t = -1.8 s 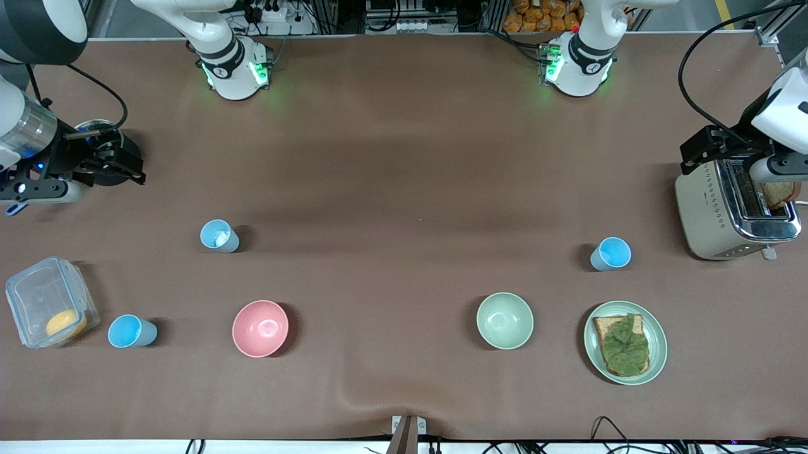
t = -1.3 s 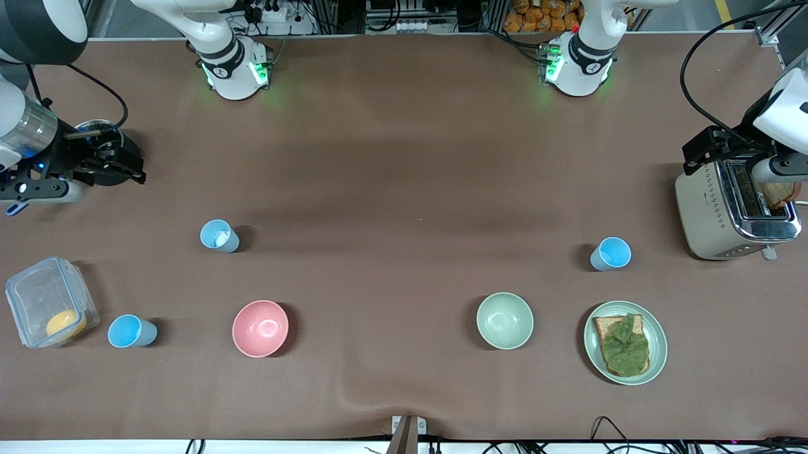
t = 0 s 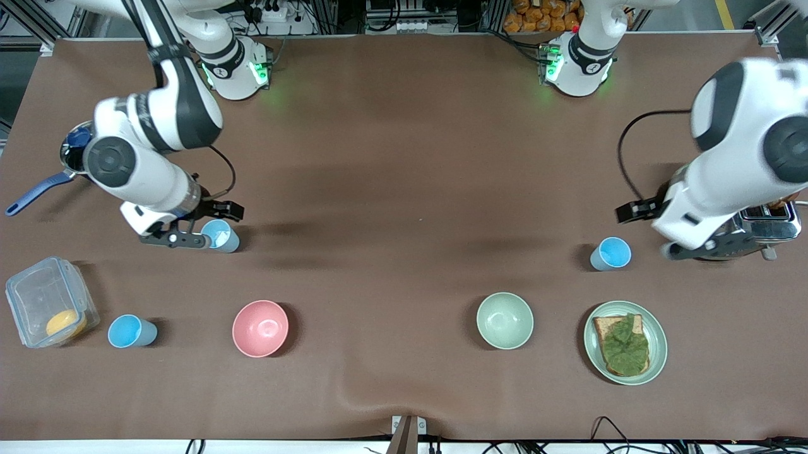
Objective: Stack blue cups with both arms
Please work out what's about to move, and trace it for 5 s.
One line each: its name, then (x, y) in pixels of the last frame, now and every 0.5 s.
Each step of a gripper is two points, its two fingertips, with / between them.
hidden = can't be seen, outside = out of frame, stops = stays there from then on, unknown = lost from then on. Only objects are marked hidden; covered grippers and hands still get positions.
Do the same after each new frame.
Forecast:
pale blue cup: (220, 236) (220, 237) (220, 237) hidden hidden hidden hidden (403, 214) stops
robot's left gripper: (623, 219)/(669, 211) (609, 252)/(650, 247) (613, 262)/(653, 258) (620, 268)/(658, 263) (608, 264)/(644, 260) (606, 262)/(642, 257) (607, 263)/(642, 259) (607, 263)/(643, 259) (613, 261)/(648, 258) (616, 261)/(652, 258) (613, 254)/(647, 251)
robot's right gripper: (198, 215)/(236, 218) (217, 238)/(251, 240) (223, 239)/(248, 241) (228, 241)/(229, 242) (238, 235)/(239, 235) (342, 217)/(343, 218) (412, 223)/(413, 224) (412, 219)/(413, 219) (405, 215)/(417, 219) (388, 198)/(421, 211) (301, 210)/(341, 218)

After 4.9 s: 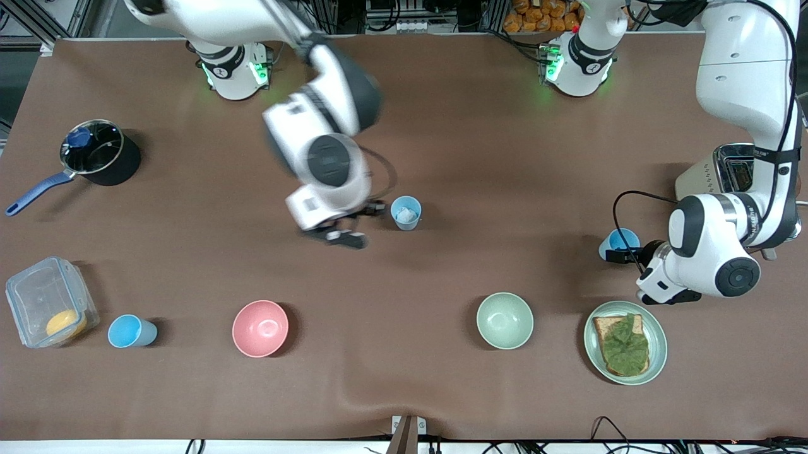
bright blue cup: (620, 246) (620, 246) (619, 242) (619, 240) (619, 241) (615, 245) (583, 240) (525, 223) (447, 202) (410, 202) (408, 205)
robot's left gripper: (614, 252)/(649, 248) (613, 254)/(647, 251) (619, 242)/(655, 238) (623, 239)/(657, 234) (618, 247)/(650, 243) (617, 248)/(626, 247) (613, 247)/(614, 247) (531, 220)/(532, 219) (450, 194)/(451, 194) (420, 196)/(421, 196) (417, 202)/(418, 202)
robot's right gripper: (337, 204)/(375, 213) (211, 231)/(254, 233) (145, 254)/(184, 251) (143, 221)/(184, 217) (94, 194)/(143, 191) (73, 213)/(124, 210) (69, 206)/(121, 204) (76, 204)/(126, 202) (79, 197)/(128, 195) (83, 191)/(131, 189) (83, 191)/(132, 189)

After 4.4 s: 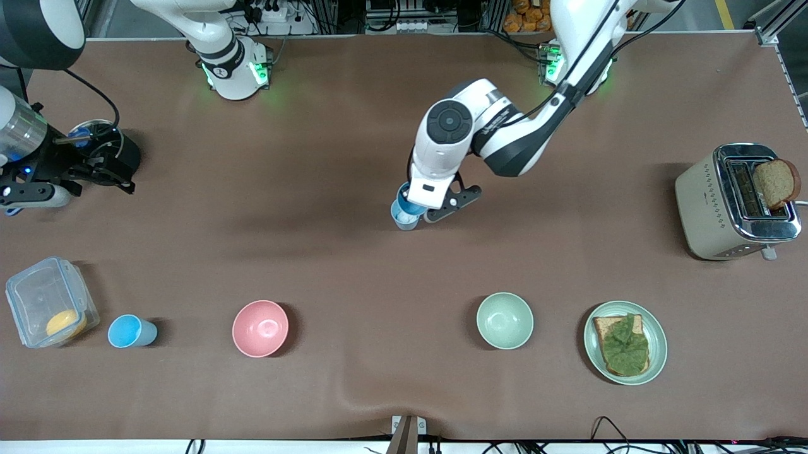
robot's left gripper: (422, 195)/(423, 194) (417, 202)/(418, 201) (414, 201)/(415, 200) (413, 206)/(422, 200) (404, 214)/(432, 196) (431, 214)/(464, 194) (519, 237)/(560, 223) (616, 237)/(662, 230) (680, 211)/(734, 208) (695, 179)/(748, 175) (720, 170)/(777, 168)

